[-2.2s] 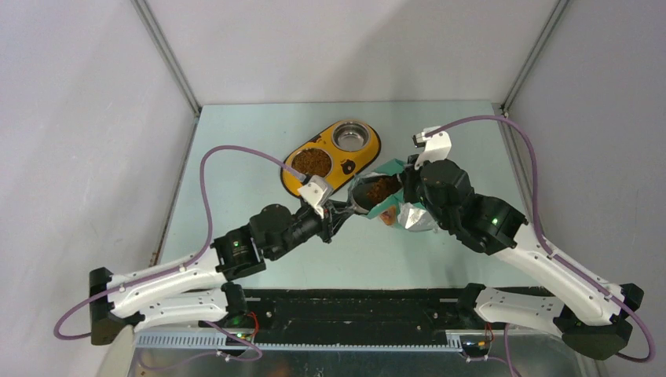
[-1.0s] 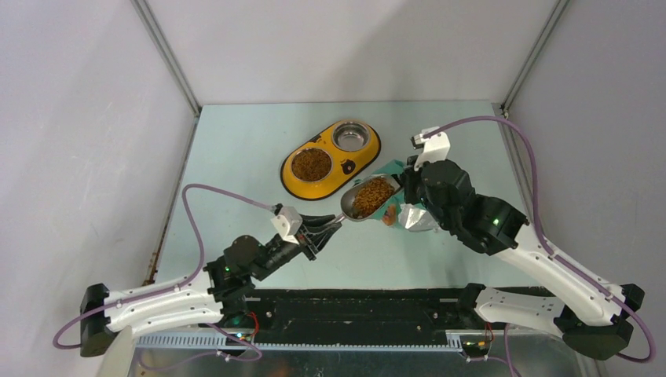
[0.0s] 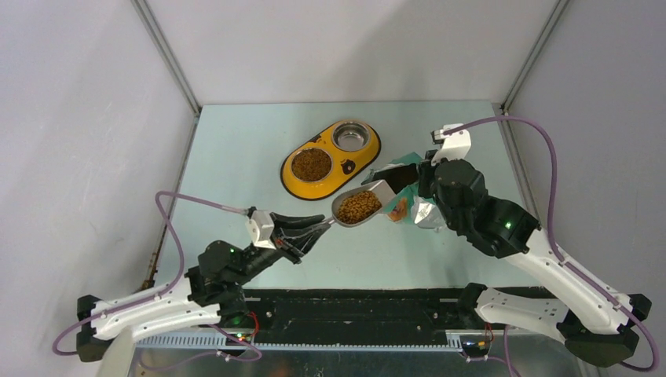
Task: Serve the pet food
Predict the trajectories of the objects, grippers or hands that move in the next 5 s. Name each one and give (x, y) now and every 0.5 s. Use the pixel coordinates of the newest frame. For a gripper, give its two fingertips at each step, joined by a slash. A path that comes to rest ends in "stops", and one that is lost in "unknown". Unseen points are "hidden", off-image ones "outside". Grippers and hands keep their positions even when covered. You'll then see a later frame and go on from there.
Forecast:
metal scoop: (360, 205) (391, 196) (403, 167) (417, 148) (426, 135) (431, 129) stops
teal pet food bag: (410, 193) (415, 191) (421, 188) (427, 182) stops
robot's left gripper: (328, 219)/(331, 223) (359, 208)/(362, 212) (371, 182)/(375, 185) (382, 167)/(385, 171) (397, 146)/(401, 149) (401, 145)/(405, 148) (404, 146)/(408, 149) (407, 153)/(410, 156) (409, 154)/(415, 160) (413, 155)/(416, 159) (406, 152)/(409, 155)
robot's right gripper: (422, 165)/(422, 165) (428, 161)/(428, 161) (442, 143)/(442, 143) (452, 129)/(458, 130) (463, 120)/(470, 122) (470, 110)/(487, 116) (450, 118)/(463, 124) (450, 117)/(451, 118) (450, 116)/(452, 118) (452, 116)/(455, 118) (453, 108)/(472, 123)

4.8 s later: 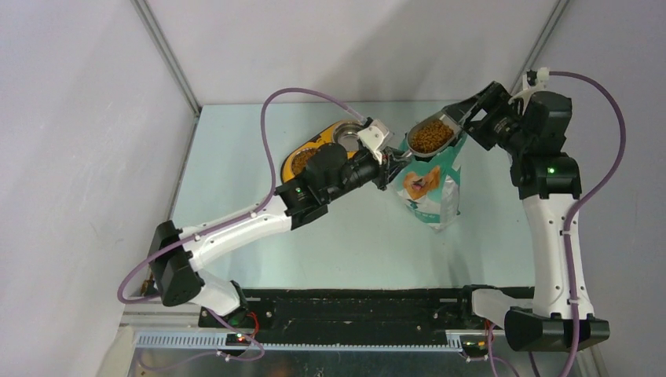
metal scoop: (433, 134) (433, 134) (434, 133) (420, 124) (397, 110) hidden hidden hidden hidden hidden hidden
robot's left gripper: (407, 155)/(411, 159) (403, 151)/(406, 155) (407, 156)/(410, 159) (404, 142)/(407, 145) (398, 138)/(402, 141) (330, 124)/(335, 125) (315, 144)/(318, 146) (316, 141)/(319, 144) (316, 135)/(319, 138) (315, 132)/(317, 135) (317, 129)/(318, 132)
robot's right gripper: (446, 109)/(463, 123) (465, 109)/(486, 124) (434, 146)/(456, 152) (450, 148)/(474, 156) (439, 143)/(445, 145) (464, 143)/(467, 144) stops

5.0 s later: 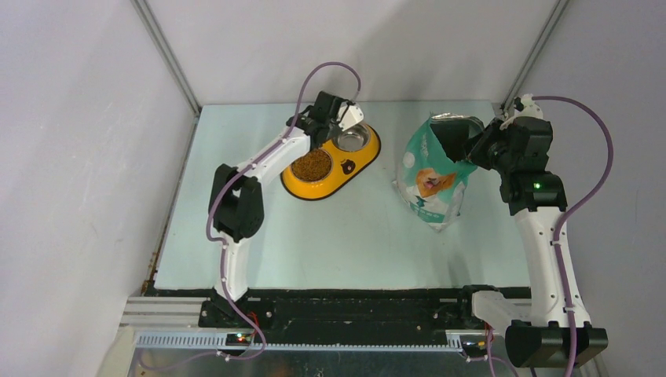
metal scoop: hidden hidden hidden hidden hidden hidden (339, 124) (334, 126) (342, 193) (345, 219) (344, 219)
robot's left gripper: (317, 129)/(318, 132) (318, 130)/(320, 133) (319, 127)/(320, 130) (322, 122)/(323, 126) (322, 123)/(322, 126) (325, 133)/(325, 137) (329, 129)/(329, 133) (319, 127)/(323, 129) (328, 220)/(331, 222) (319, 228)/(340, 238) (311, 188)/(338, 197)
robot's right gripper: (466, 144)/(468, 145) (465, 143)/(467, 144) (465, 143)/(467, 144) (464, 143)/(466, 144) (464, 143)/(466, 144) (463, 143)/(465, 144) (463, 143)/(465, 144) (462, 144)/(464, 144) (455, 146)/(458, 147) (450, 147)/(453, 148) (445, 150)/(447, 150)

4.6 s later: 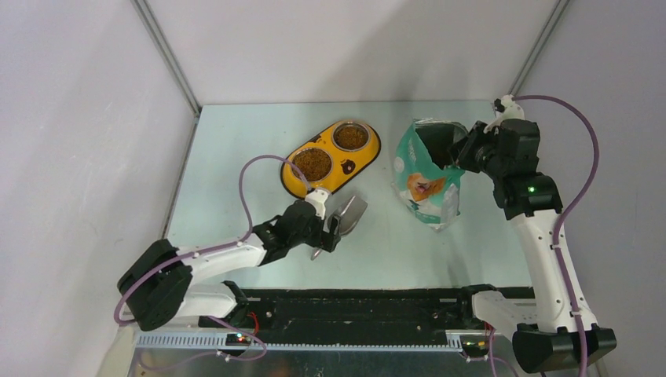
metal scoop: (344, 219) (344, 219) (344, 220) (344, 220) (344, 220) (344, 220) (344, 220) (344, 220) (343, 220) (331, 226) (330, 227)
teal pet food bag: (429, 172) (424, 173) (421, 175) (423, 176) (423, 182) (422, 185) (419, 184) (414, 184) (408, 186) (400, 203) (401, 199)
robot's left gripper: (315, 226)/(339, 237) (320, 166)/(347, 180) (382, 123)/(390, 154) (408, 161)/(408, 163) (407, 178)/(407, 178) (405, 184)/(405, 184) (392, 173)/(392, 173) (382, 162)/(382, 162) (377, 168)/(377, 168) (374, 197)/(374, 197) (351, 156)/(376, 180)
robot's right gripper: (450, 148)/(452, 149) (438, 152)/(440, 152) (427, 154)/(427, 154) (432, 151)/(432, 151) (438, 141)/(467, 136) (459, 183)/(493, 183) (438, 185)/(463, 175) (428, 174)/(436, 166) (427, 177)/(427, 177) (429, 183)/(429, 183) (433, 177)/(434, 177)

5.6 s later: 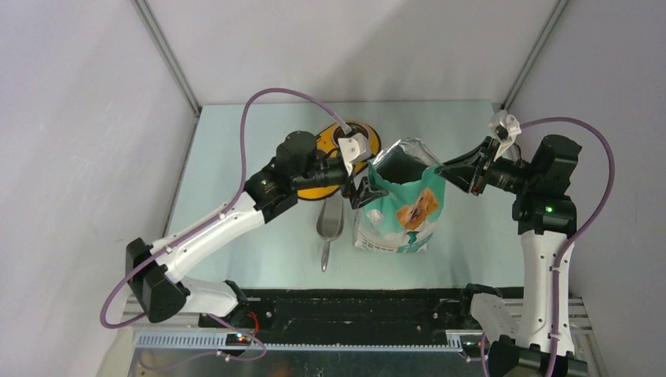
teal pet food bag: (400, 198) (400, 199) (400, 204) (399, 209) (396, 212) (395, 213) (395, 213) (394, 221) stops
robot's left gripper: (377, 159)/(388, 191) (383, 168)/(385, 188) (374, 170)/(374, 170) (369, 182)/(369, 182) (363, 188)/(363, 188) (356, 165)/(360, 202) (386, 167)/(381, 203) (379, 195)/(379, 195) (377, 200)/(377, 200) stops
robot's right gripper: (436, 169)/(438, 165) (430, 175)/(432, 172) (442, 172)/(442, 172) (442, 187)/(442, 187) (428, 199)/(432, 184) (424, 197)/(424, 197) (425, 192)/(426, 190) (426, 199)/(429, 189) (423, 204)/(423, 201) (414, 216)/(416, 198) (411, 204)/(411, 204)

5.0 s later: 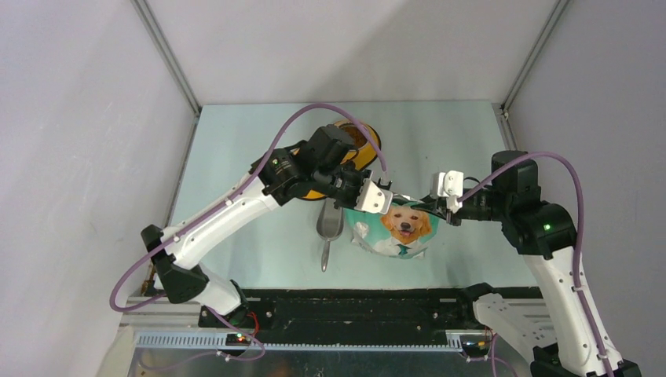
robot's left gripper: (376, 202)/(376, 202) (400, 171)/(392, 209) (410, 191)/(410, 191) (409, 188)/(409, 188) (409, 188)/(409, 188) (408, 187)/(408, 187) (402, 185)/(402, 187) (388, 185)/(388, 185) (378, 188)/(378, 188) (368, 184)/(368, 184) (362, 179)/(362, 179)
robot's right gripper: (411, 205)/(411, 205) (414, 196)/(414, 196) (417, 190)/(417, 190) (413, 193)/(416, 183) (411, 187)/(411, 187) (417, 189)/(417, 189) stops

